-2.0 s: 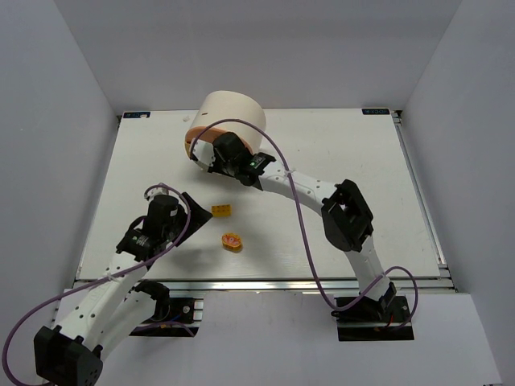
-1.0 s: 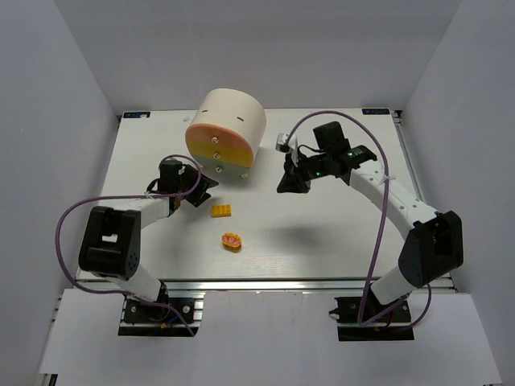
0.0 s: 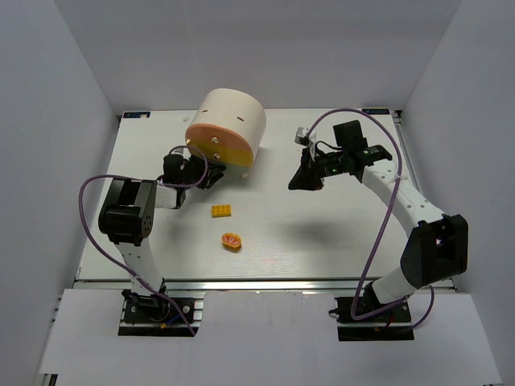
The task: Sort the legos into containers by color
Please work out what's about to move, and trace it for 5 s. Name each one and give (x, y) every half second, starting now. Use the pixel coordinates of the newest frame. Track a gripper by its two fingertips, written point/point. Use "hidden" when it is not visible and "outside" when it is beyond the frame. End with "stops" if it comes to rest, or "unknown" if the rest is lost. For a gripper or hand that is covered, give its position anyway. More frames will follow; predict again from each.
orange oval lego piece: (232, 241) (232, 241) (232, 241) (232, 241) (232, 241) (232, 241) (232, 241) (228, 173) hidden (210, 164) (213, 166)
robot's left gripper: (222, 174)/(224, 168) (220, 169)/(222, 164) (218, 171)/(220, 167) (212, 188)/(217, 180) (196, 196)/(209, 180) (163, 220)/(180, 202) (155, 233)/(173, 213) (162, 239)/(179, 220) (166, 235)/(183, 217) (175, 230)/(191, 213) (196, 231)/(207, 215)
robot's right gripper: (288, 187)/(288, 185) (288, 187)/(289, 185) (288, 191)/(289, 187) (281, 207)/(281, 200) (253, 240)/(246, 217) (232, 249)/(230, 226) (233, 246)/(233, 233) (231, 179)/(236, 165) (232, 165)/(236, 153) (233, 172)/(239, 156) (250, 196)/(254, 172)

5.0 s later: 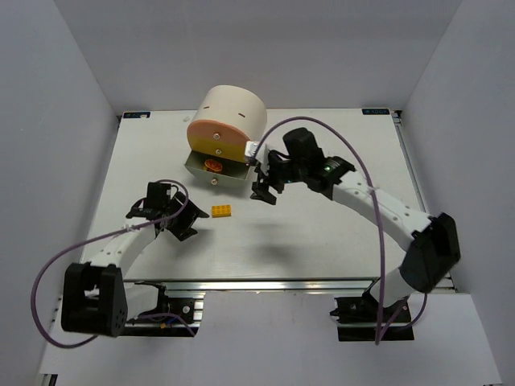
yellow rectangular lego brick: (221, 211) (221, 211) (221, 211) (220, 210) (221, 195) (224, 171) (228, 169) (228, 168) hidden hidden hidden
robot's left gripper: (196, 231)/(208, 215) (207, 221)/(216, 200) (215, 219)/(223, 199) (217, 218)/(221, 208) (215, 196)/(219, 187) (219, 167)/(223, 158) (222, 163)/(225, 156) (202, 169)/(208, 164) (163, 213)/(178, 198) (163, 222)/(179, 207) (164, 227)/(179, 211)
robot's right gripper: (250, 196)/(254, 172) (268, 200)/(276, 176) (275, 194)/(285, 171) (279, 192)/(290, 168) (280, 191)/(291, 168) (281, 192)/(291, 168) (282, 194)/(289, 173) (246, 192)/(246, 192) (229, 189)/(229, 189) (234, 171)/(234, 171) (233, 174)/(233, 174)

